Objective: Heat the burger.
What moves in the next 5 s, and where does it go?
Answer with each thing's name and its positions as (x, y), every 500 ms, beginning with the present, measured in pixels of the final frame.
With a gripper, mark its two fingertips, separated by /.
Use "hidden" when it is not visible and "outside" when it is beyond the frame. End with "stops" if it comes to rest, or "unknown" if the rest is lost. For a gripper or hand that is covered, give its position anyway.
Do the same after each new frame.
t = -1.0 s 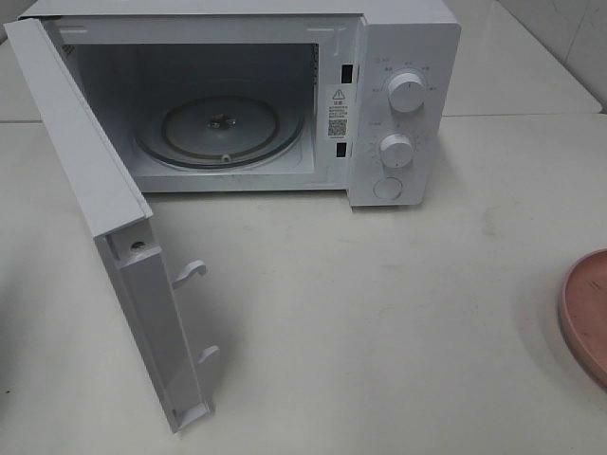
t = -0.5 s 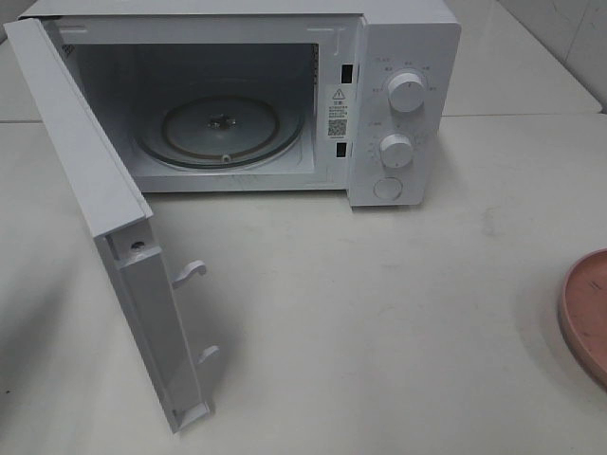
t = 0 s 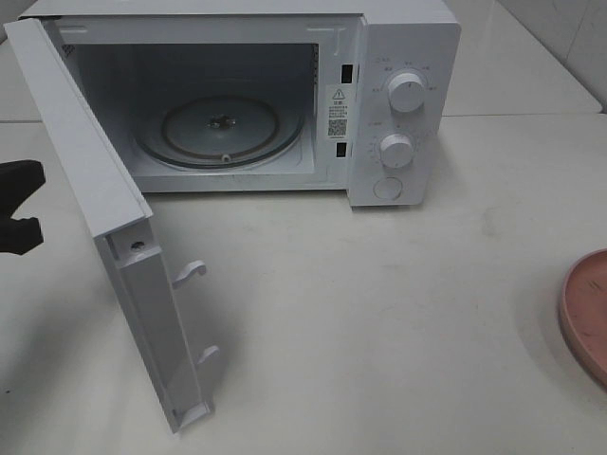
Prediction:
white microwave door: (101, 210) (135, 195) (178, 167) (199, 140) (202, 126) (203, 119) stops
black robot gripper: (41, 231)/(44, 173) (115, 239)/(102, 184) (174, 184)/(141, 140) (223, 140)/(170, 105) (255, 130)/(199, 101) (299, 128)/(241, 102) (340, 165)/(287, 133) (351, 207)/(313, 173) (291, 249)/(242, 228) (151, 258)/(86, 232) outside

